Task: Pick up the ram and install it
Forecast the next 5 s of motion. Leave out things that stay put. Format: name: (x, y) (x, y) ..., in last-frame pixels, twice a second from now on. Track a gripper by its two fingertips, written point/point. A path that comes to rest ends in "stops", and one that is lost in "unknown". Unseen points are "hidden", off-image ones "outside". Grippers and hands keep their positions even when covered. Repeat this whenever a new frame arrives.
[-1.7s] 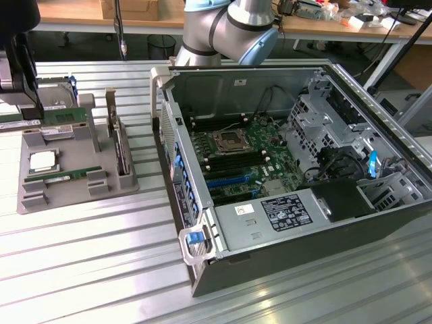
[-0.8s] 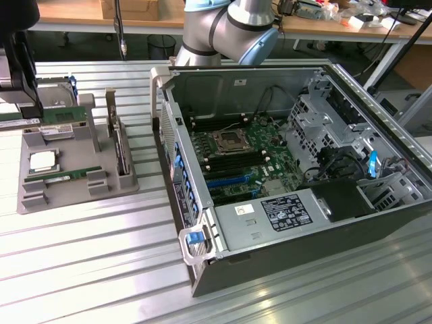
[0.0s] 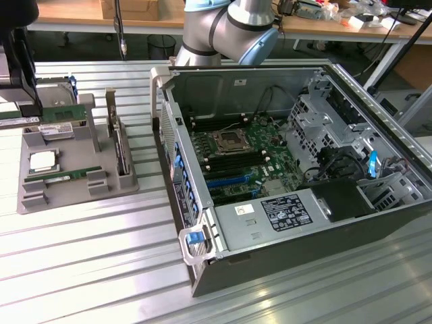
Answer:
green RAM stick: (28, 117) (27, 115) (26, 113) (26, 112) (28, 112) (38, 112) (49, 111) (56, 111) (62, 110) (69, 110) (77, 109)
gripper: (35, 113)/(35, 114) (34, 111)/(34, 112) (33, 109)/(33, 110) (33, 108)/(33, 109) (33, 108)/(33, 109) (44, 107)/(44, 109) (56, 107)/(56, 108) (64, 106)/(64, 107) (71, 106)/(71, 107) (76, 105)/(76, 106) (84, 105)/(84, 106)

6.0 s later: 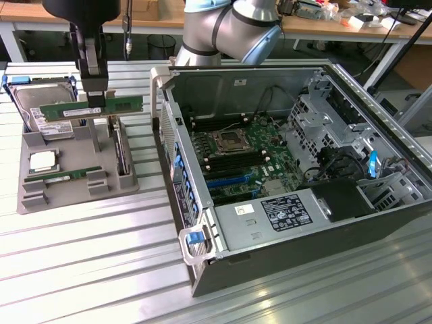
green RAM stick: (92, 109) (98, 108) (104, 108) (111, 107) (117, 107) (124, 107) (130, 106) (137, 106) (145, 105) (152, 105) (159, 104)
gripper: (97, 104)/(97, 105) (105, 103)/(105, 105) (111, 103)/(112, 104) (116, 103)/(116, 104) (121, 102)/(121, 103) (129, 102)/(129, 103) (135, 101)/(136, 102) (142, 101)/(142, 102) (150, 101)/(150, 102) (159, 100)/(159, 101) (166, 99)/(166, 100)

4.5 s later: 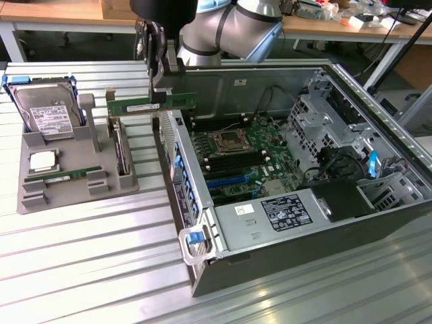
green RAM stick: (152, 105) (159, 104) (166, 104) (171, 103) (176, 103) (181, 103) (186, 102) (192, 102) (198, 102) (203, 101) (210, 101)
gripper: (159, 100)/(159, 101) (166, 99)/(166, 100) (170, 99)/(171, 100) (177, 99)/(177, 100) (181, 98)/(181, 99) (186, 98)/(186, 99) (191, 98)/(191, 99) (197, 97)/(197, 98) (203, 97)/(204, 98) (208, 97)/(208, 97) (215, 96)/(215, 97)

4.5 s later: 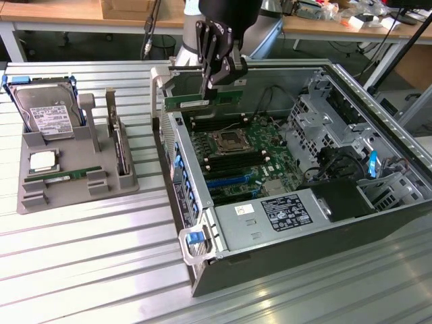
green RAM stick: (203, 101) (210, 101) (217, 100) (224, 100) (231, 99) (238, 99) (244, 99) (251, 98) (257, 98) (264, 97) (269, 97)
gripper: (208, 97)/(208, 97) (215, 96)/(215, 97) (220, 96)/(221, 96) (228, 95)/(229, 96) (235, 95)/(236, 95) (242, 94)/(242, 95) (249, 94)/(249, 95) (255, 93)/(255, 94) (261, 93)/(262, 94) (267, 92)/(268, 93) (273, 92)/(273, 93)

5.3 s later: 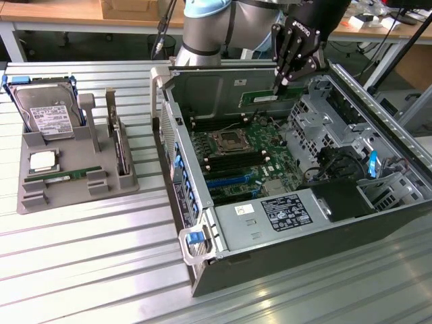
green RAM stick: (272, 97) (277, 96) (283, 96) (285, 96) (286, 96) (288, 97) (290, 97) (290, 98) (289, 100) stops
gripper: (276, 92)/(277, 93) (282, 91)/(283, 92) (288, 91)/(288, 92) (296, 91)/(296, 91) (296, 90)/(297, 91) (296, 91)/(296, 92) (295, 92)/(296, 93) (294, 94)/(295, 94) (293, 95)/(294, 96) stops

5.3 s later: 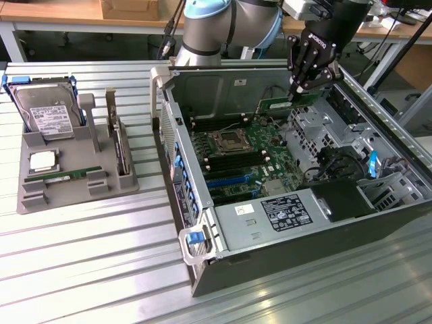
green RAM stick: (288, 103) (287, 104) (287, 104) (286, 105) (285, 106) (285, 107) (285, 109) (284, 109) stops
gripper: (292, 99)/(292, 99) (292, 99)/(292, 100) (291, 100)/(292, 101) (291, 101)/(291, 102) (290, 102)/(291, 103) (290, 103)/(290, 104) (289, 104)/(290, 105) (289, 105)/(289, 106) (288, 106)/(289, 107) stops

